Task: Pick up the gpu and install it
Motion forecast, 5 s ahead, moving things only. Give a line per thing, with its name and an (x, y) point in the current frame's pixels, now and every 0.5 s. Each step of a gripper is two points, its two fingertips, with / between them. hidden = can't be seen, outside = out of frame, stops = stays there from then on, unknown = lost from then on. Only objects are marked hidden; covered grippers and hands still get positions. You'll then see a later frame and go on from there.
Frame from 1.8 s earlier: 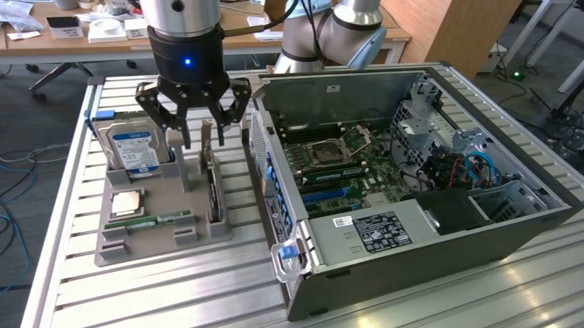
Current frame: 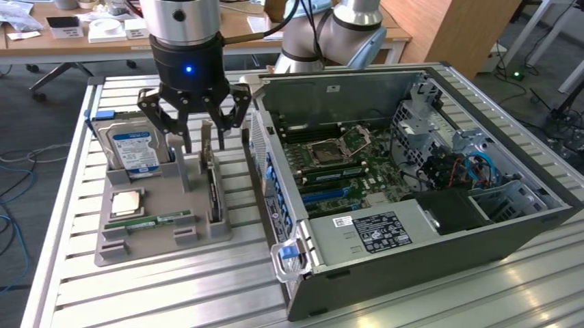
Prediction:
gripper: (220, 143)/(191, 146) (220, 145)/(191, 148) (221, 148)/(192, 150) (221, 150)/(192, 153) (221, 153)/(193, 155) (221, 155)/(193, 158) (222, 157)/(193, 160) (222, 157)/(194, 160) (222, 158)/(194, 160) stops

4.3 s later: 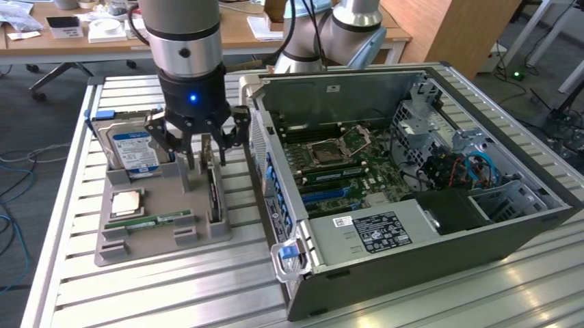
gripper: (222, 159)/(194, 161) (222, 161)/(194, 164) (222, 163)/(195, 166) (222, 165)/(195, 167) (223, 169)/(196, 172) (224, 170)/(197, 172) (224, 170)/(197, 173) (224, 172)/(198, 175) (225, 174)/(198, 177) stops

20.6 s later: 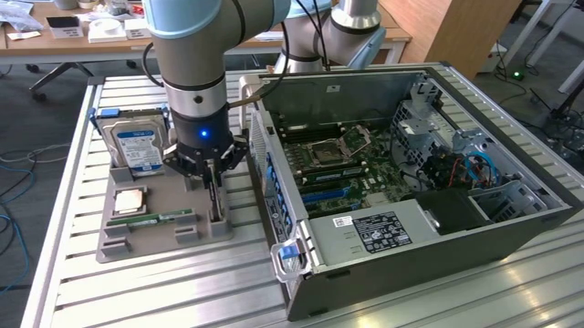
graphics card: (214, 179) (214, 179) (214, 179) (214, 179) (213, 178) (212, 173) (211, 168) (210, 162) (209, 152) (208, 140) (206, 129)
gripper: (218, 179)/(208, 181) (218, 179)/(208, 181) (218, 179)/(208, 181) (218, 179)/(208, 181) (218, 178)/(208, 180) (217, 175)/(208, 177) (217, 171)/(207, 172) (216, 165)/(206, 166) (215, 157)/(205, 158) (214, 148)/(203, 149) (213, 140)/(202, 141)

